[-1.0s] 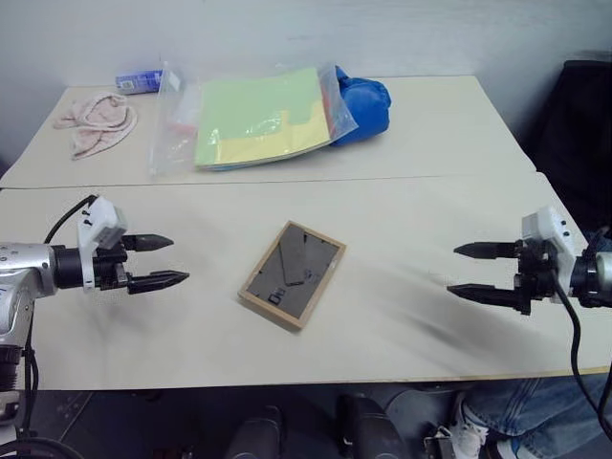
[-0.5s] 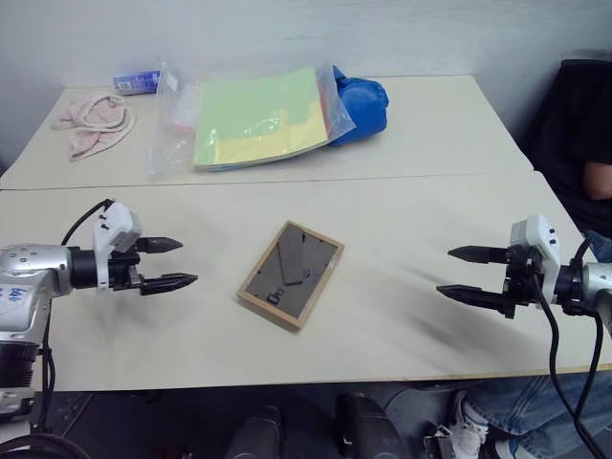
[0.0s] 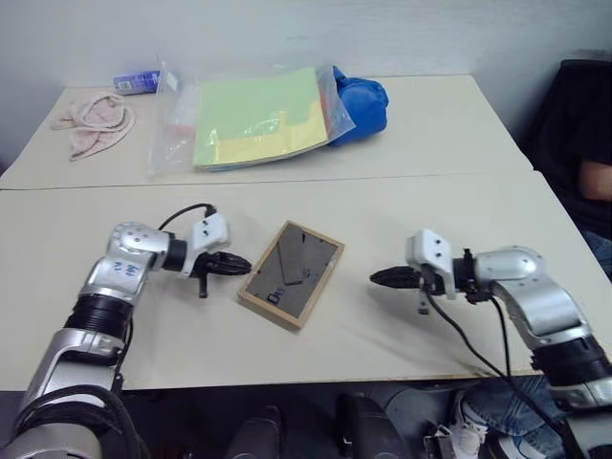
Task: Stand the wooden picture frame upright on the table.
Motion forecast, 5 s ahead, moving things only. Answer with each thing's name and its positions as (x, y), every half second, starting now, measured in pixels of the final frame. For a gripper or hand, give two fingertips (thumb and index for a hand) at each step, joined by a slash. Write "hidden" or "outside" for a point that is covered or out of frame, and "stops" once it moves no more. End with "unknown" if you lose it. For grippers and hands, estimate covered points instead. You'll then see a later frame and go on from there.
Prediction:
wooden picture frame: (292, 274) (314, 286) (324, 289) (318, 283) (312, 273) (305, 262) (309, 251) (306, 244) (306, 237) (303, 232) (301, 228)
left gripper: (251, 264)/(251, 269) (268, 297)/(271, 303) (282, 303)/(284, 308) (290, 301)/(296, 300) (290, 293)/(296, 292) (291, 286)/(296, 285) (292, 278)/(298, 277) (288, 272)/(294, 271) (281, 263)/(287, 264) (246, 243)/(253, 256) (211, 224)/(220, 248)
right gripper: (370, 276)/(370, 279) (366, 268)/(366, 270) (361, 286)/(362, 289) (361, 278)/(361, 286) (367, 255)/(367, 270) (374, 231)/(373, 254) (364, 211)/(361, 247) (376, 199)/(371, 245) (363, 202)/(364, 243) (348, 201)/(349, 231) (332, 200)/(334, 219)

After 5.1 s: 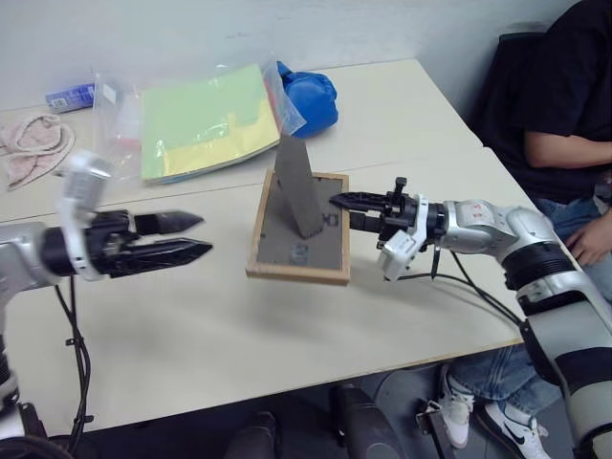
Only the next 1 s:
left gripper: (204, 220)/(213, 247) (201, 208)/(222, 249) (214, 217)/(240, 259)
right gripper: (329, 200)/(331, 216) (318, 219)/(317, 237) (321, 244)/(313, 265)
human hand: (566, 243)/(571, 255) (579, 257)/(585, 268) (595, 268)/(600, 278)

